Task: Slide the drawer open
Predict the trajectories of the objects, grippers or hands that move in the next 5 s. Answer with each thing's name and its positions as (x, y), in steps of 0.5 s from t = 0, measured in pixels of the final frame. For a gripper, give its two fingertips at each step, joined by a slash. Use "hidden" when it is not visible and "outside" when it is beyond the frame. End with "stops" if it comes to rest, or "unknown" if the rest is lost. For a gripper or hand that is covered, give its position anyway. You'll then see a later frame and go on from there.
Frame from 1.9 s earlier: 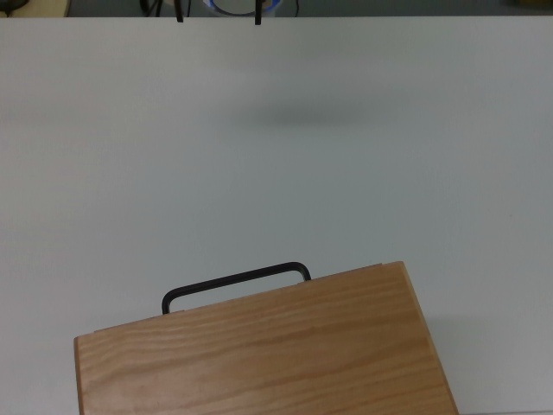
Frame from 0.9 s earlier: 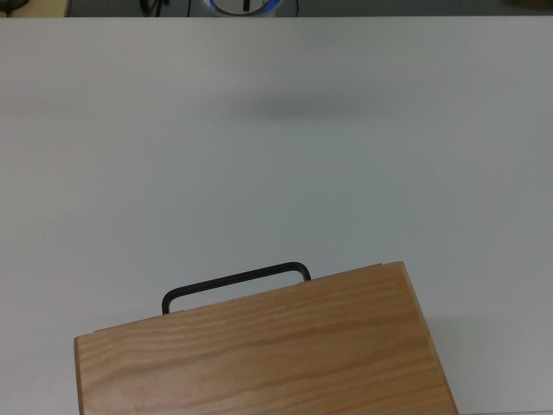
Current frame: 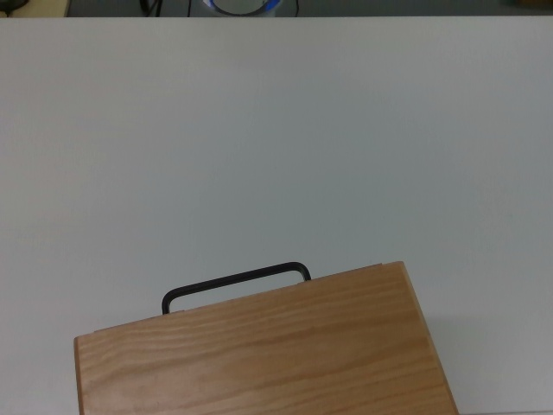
wooden drawer with black handle: (260, 380) (260, 380) (260, 380) (260, 380) (260, 380) (260, 380) (260, 380) (260, 380) (259, 376) (257, 373) (252, 348)
gripper: outside outside outside outside (229, 67)/(234, 92) (227, 148)/(231, 175) (236, 220)/(241, 249) (238, 259)/(245, 290) (242, 276)/(248, 290) (243, 281)/(245, 286) (235, 255)/(237, 261)

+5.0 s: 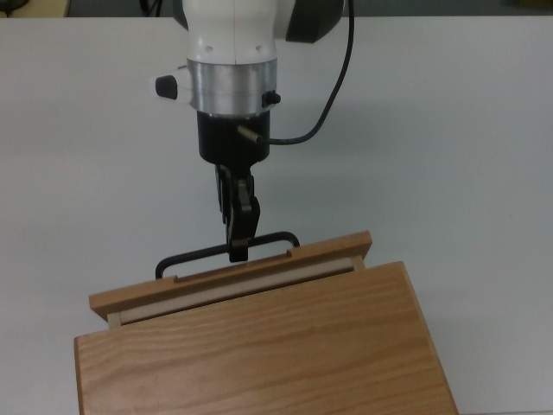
wooden drawer with black handle: (252, 348) (239, 283) (233, 258) (230, 242) stops
gripper: (235, 255)/(237, 261) (211, 205)/(213, 213) (195, 183)/(197, 191) (189, 136)/(191, 144) (179, 108)/(182, 116) (178, 55)/(195, 71) (155, 10)/(214, 33) outside/(211, 6) outside/(215, 3) (165, 2)/(234, 2) (162, 2)/(231, 3)

